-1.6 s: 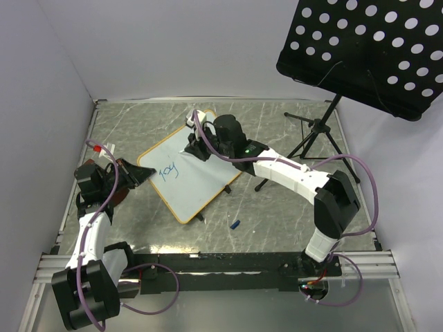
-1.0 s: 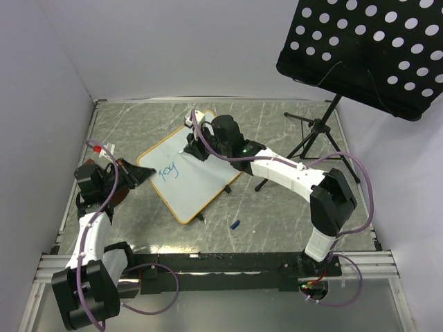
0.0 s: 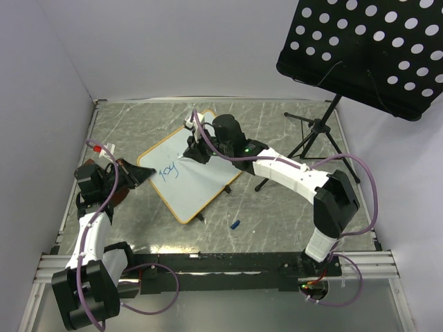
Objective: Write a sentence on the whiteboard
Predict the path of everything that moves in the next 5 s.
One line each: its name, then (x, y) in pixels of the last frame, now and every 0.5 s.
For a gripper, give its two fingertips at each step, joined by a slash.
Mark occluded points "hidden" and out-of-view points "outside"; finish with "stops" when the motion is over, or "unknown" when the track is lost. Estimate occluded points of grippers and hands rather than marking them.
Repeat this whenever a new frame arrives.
robot's right gripper: (184, 154)/(185, 152) (184, 154)/(185, 152) (184, 154)/(185, 152) (187, 150)/(188, 148) (187, 156)/(188, 154) (190, 161)/(191, 159) (191, 144)/(192, 142) (190, 148)/(190, 146) (190, 152)/(191, 150) (192, 158)/(193, 156) (188, 150)/(189, 148)

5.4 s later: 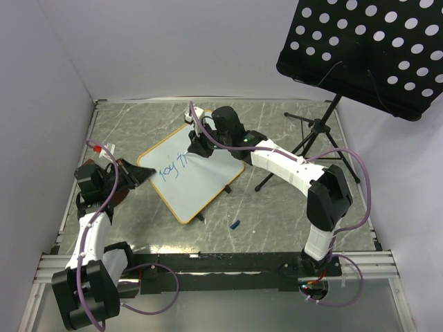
white marker pen: (193, 147) (194, 146) (195, 146) (198, 149) (200, 152) (203, 151) (205, 162) (206, 173) (206, 173) (206, 170) (206, 159)
robot's right gripper: (189, 149)/(190, 147) (191, 146)/(192, 145) (191, 147)/(192, 145) (194, 153)/(195, 151) (196, 154)/(197, 152) (199, 150)/(200, 148) (200, 167)/(201, 165) (199, 175)/(200, 173) (200, 176)/(200, 174) (201, 173)/(201, 171) (201, 158)/(201, 156)

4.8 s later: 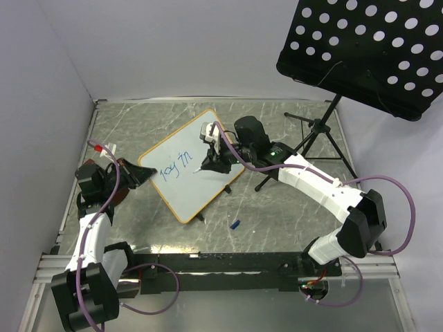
white marker pen: (206, 165) (206, 153) (209, 145) (208, 144) (207, 143) (206, 145) (206, 146) (207, 149) (209, 147) (211, 141) (210, 140)
robot's right gripper: (201, 167)/(202, 165) (200, 151)/(201, 149) (205, 145)/(206, 143) (203, 144)/(204, 142) (203, 144)/(204, 142) (200, 146)/(201, 145) (201, 148)/(202, 146) (203, 149)/(204, 147) (202, 152)/(202, 150) (208, 141)/(209, 139) (204, 139)/(205, 137)

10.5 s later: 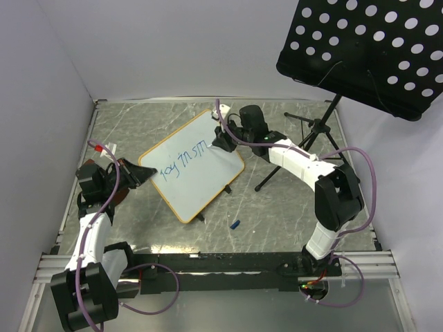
white marker pen: (217, 141) (221, 151) (226, 160) (228, 164) (225, 155) (223, 145) (222, 140) stops
robot's right gripper: (213, 143)/(214, 142) (215, 143)/(216, 141) (221, 157)/(222, 155) (223, 168)/(223, 166) (223, 168)/(223, 166) (220, 152)/(220, 150) (219, 136)/(220, 135) (218, 137)/(219, 135) (217, 134)/(218, 133) (215, 136)/(216, 135) (215, 139)/(216, 138)

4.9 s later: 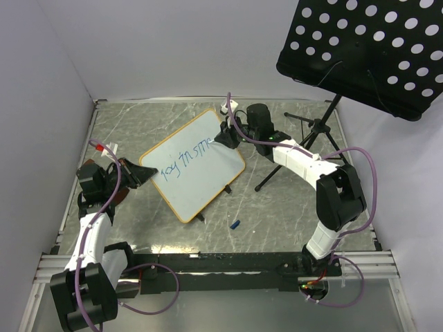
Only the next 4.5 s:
white marker pen: (220, 138) (220, 137) (221, 135) (221, 133) (221, 134) (222, 136) (223, 135) (223, 131) (221, 127) (223, 132)
robot's right gripper: (215, 139)/(216, 138) (216, 139)/(217, 138) (217, 135)/(218, 134) (217, 134)/(218, 132) (217, 136)/(218, 134) (217, 137)/(219, 136) (221, 138)/(222, 137) (219, 129)/(220, 128) (217, 127)/(218, 126) (219, 134)/(220, 133)

